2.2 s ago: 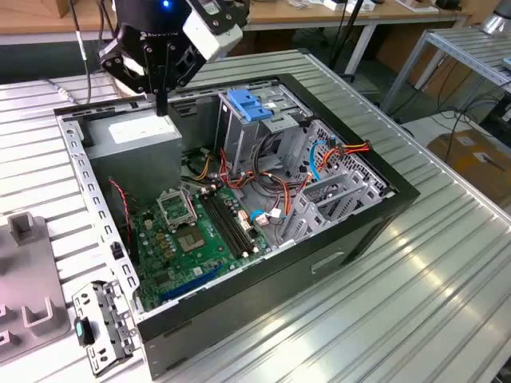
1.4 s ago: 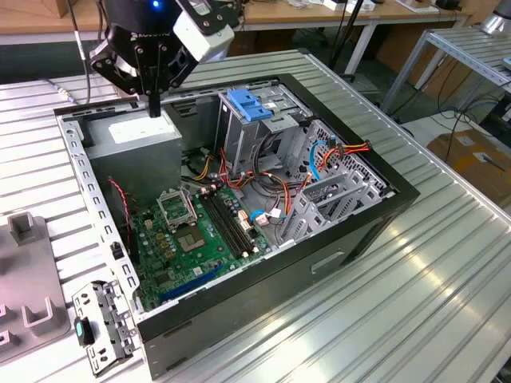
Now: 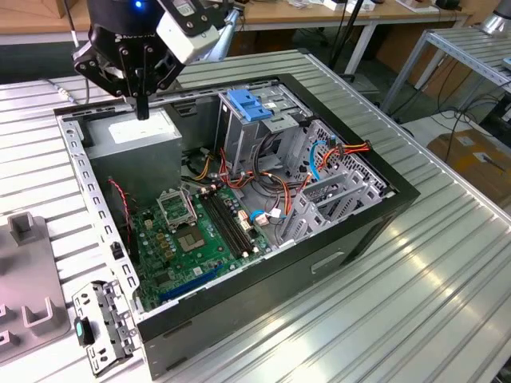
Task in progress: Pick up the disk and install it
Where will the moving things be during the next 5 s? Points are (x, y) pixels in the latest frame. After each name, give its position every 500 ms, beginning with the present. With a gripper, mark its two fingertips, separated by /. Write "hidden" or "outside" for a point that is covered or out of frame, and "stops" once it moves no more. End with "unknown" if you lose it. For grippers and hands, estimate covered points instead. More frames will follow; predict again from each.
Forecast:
gripper: (143, 116)/(142, 117) (139, 117)/(138, 117) (136, 118)/(136, 118) (134, 118)/(134, 118) (131, 119)/(131, 119) (129, 119)/(129, 120) (127, 120)/(126, 120) (124, 121)/(123, 121) (121, 121)/(120, 121) (116, 123)/(116, 123) (113, 123)/(113, 123)

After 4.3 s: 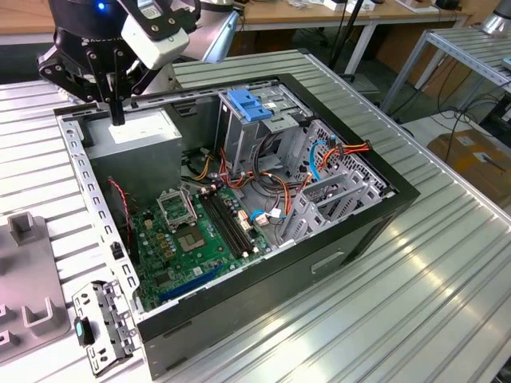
gripper: (118, 122)/(117, 122) (115, 123)/(114, 123) (111, 124)/(111, 124) (108, 125)/(108, 125) (105, 125)/(104, 126) (102, 126)/(102, 126) (99, 127)/(98, 127) (96, 128)/(95, 128) (92, 128)/(92, 129) (89, 129)/(89, 129) (86, 130)/(85, 130)

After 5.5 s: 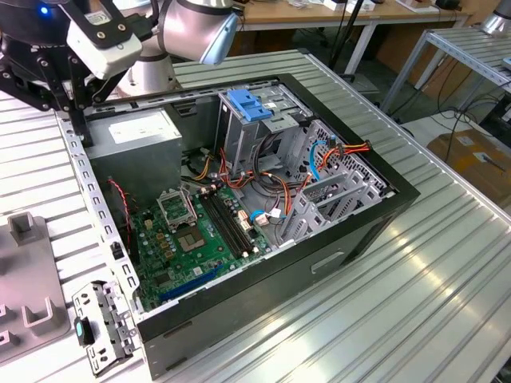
gripper: (81, 131)/(81, 131) (76, 133)/(76, 133) (73, 134)/(72, 134) (70, 134)/(69, 134) (67, 135)/(66, 135) (64, 136)/(63, 136) (60, 137)/(60, 137) (56, 138)/(56, 138) (52, 139)/(51, 139) (48, 140)/(47, 140) (43, 141)/(43, 141)

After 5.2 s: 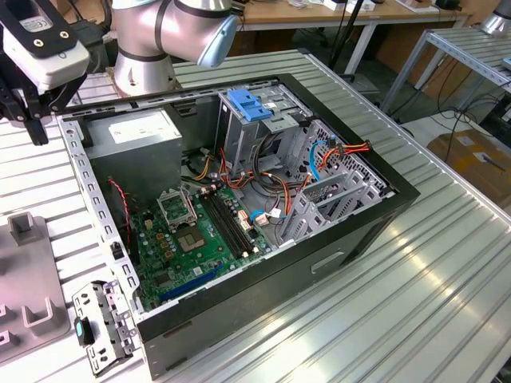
gripper: (42, 141)/(41, 142) (34, 143)/(34, 143) (27, 145)/(27, 145) (19, 147)/(19, 147) (10, 149)/(9, 149) (4, 151)/(4, 151) outside outside outside outside outside

